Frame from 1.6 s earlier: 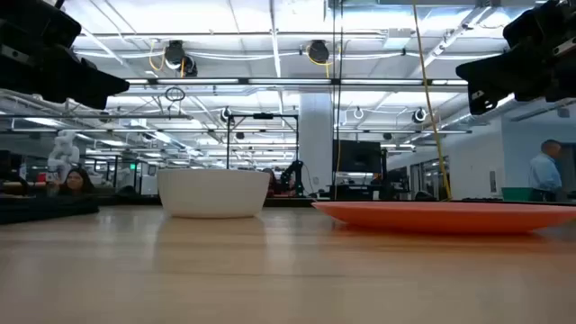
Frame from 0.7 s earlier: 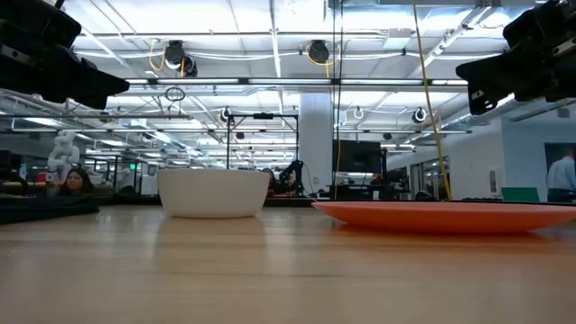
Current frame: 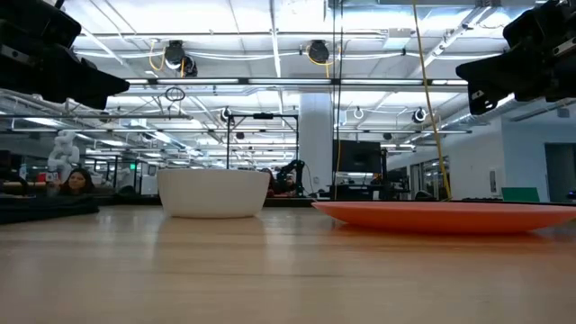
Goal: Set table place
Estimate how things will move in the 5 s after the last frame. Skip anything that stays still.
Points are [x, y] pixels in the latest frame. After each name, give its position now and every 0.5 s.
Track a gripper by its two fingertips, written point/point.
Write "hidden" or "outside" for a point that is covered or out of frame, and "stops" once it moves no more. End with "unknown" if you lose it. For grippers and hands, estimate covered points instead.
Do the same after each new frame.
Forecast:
robot's left gripper: [131, 91]/[128, 90] [131, 91]/[128, 90] [131, 91]/[129, 90] [131, 91]/[128, 90] [131, 91]/[128, 90] [133, 85]/[130, 84] [136, 41]/[134, 38] [143, 55]/[141, 52] [157, 92]/[157, 90] [165, 98]/[166, 93] [167, 84]/[168, 79]
robot's right gripper: [463, 80]/[463, 80] [463, 79]/[463, 79] [463, 80]/[463, 80] [463, 80]/[463, 80] [463, 69]/[463, 69] [463, 68]/[463, 68] [463, 54]/[463, 54] [463, 52]/[463, 52] [444, 67]/[444, 67] [438, 71]/[438, 72] [442, 89]/[429, 101]

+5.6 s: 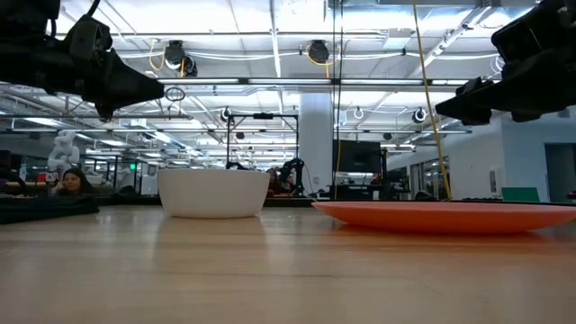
robot's left gripper: [165, 98]/[166, 93] [165, 108]/[165, 104] [202, 92]/[201, 83] [219, 132]/[221, 125] [215, 139]/[214, 126] [227, 174]/[222, 169] [222, 190]/[213, 193] [215, 153]/[207, 146] [203, 160]/[187, 154] [204, 171]/[189, 170] [204, 184]/[190, 189]
robot's right gripper: [467, 101]/[440, 111] [458, 92]/[436, 100] [435, 85]/[426, 90] [446, 72]/[436, 78] [449, 76]/[448, 77] [451, 82]/[451, 82] [452, 87]/[452, 87] stops

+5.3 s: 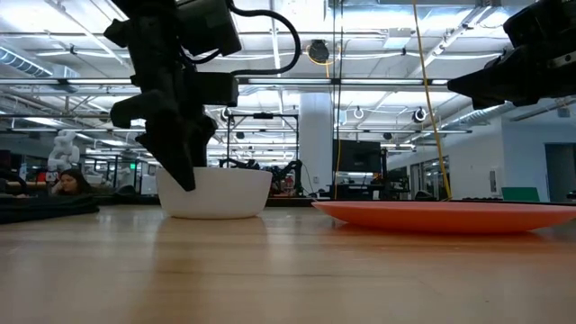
white bowl: [213, 193] [214, 193] [259, 138] [285, 103] [357, 119] [402, 147] [421, 163] [428, 180] [430, 188] stops
robot's left gripper: [205, 186]/[193, 190] [200, 188]/[199, 188] [249, 125]/[249, 125] [278, 89]/[278, 89] [346, 104]/[346, 104] [386, 133]/[386, 133] [409, 150]/[409, 150] [410, 175]/[410, 175] [407, 183]/[405, 184] [411, 173]/[403, 182] [394, 102]/[371, 118]

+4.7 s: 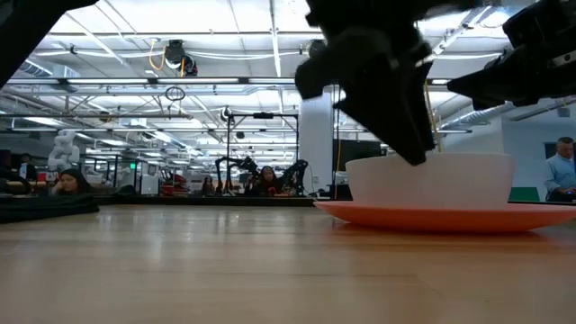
robot's left gripper: [424, 141]/[412, 156] [335, 110]/[307, 124] [320, 85]/[311, 88] [302, 162]/[289, 165] [313, 117]/[310, 116] [303, 117]/[311, 103] [299, 161]/[310, 145] [296, 180]/[312, 162] [303, 187]/[317, 171] [317, 205]/[332, 192] [324, 217]/[340, 207]

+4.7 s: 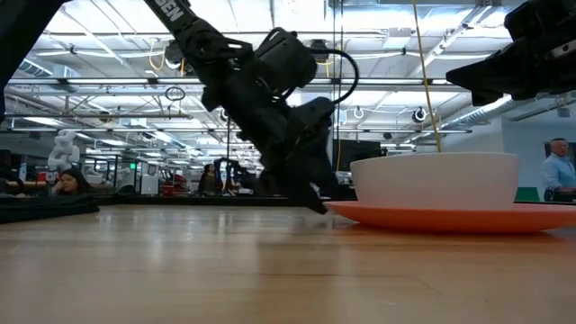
white bowl: [435, 188] [436, 188] [413, 184] [402, 183] [392, 182] [340, 111] [346, 175] [365, 181] [385, 187] [400, 192] [400, 192]
orange plate: [459, 216] [459, 216] [430, 222] [418, 221] [405, 221] [351, 154] [328, 200] [324, 202] [319, 204] stops
robot's left gripper: [325, 212]/[340, 200] [323, 217]/[336, 210] [328, 213]/[330, 212] [316, 222]/[316, 221] [302, 219]/[303, 219] [274, 221]/[274, 221] [270, 214]/[270, 214] [265, 206]/[266, 207] [277, 148]/[279, 149] outside outside

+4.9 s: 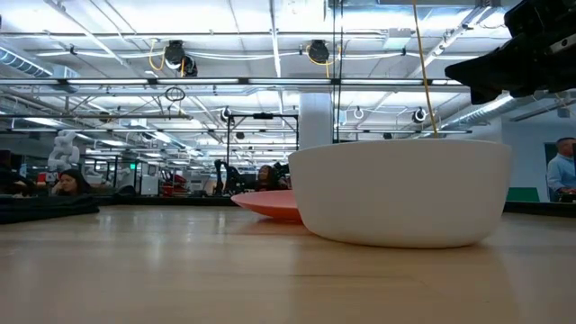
robot's left gripper: outside [119, 64]/[121, 62] [119, 83]/[121, 82] [123, 90]/[127, 89] [125, 97]/[128, 97] [126, 102]/[128, 101] [126, 106]/[128, 105] [126, 106]/[128, 106] [124, 113]/[126, 113] stops
robot's right gripper: [451, 74]/[451, 74] [449, 55]/[449, 55] [449, 72]/[449, 72] [434, 82]/[432, 85] [402, 101]/[409, 119] [395, 151]/[407, 167] [417, 112]/[410, 138] [455, 45]/[439, 87] [447, 111]/[453, 128] [448, 136]/[459, 151] [456, 151]/[464, 167]

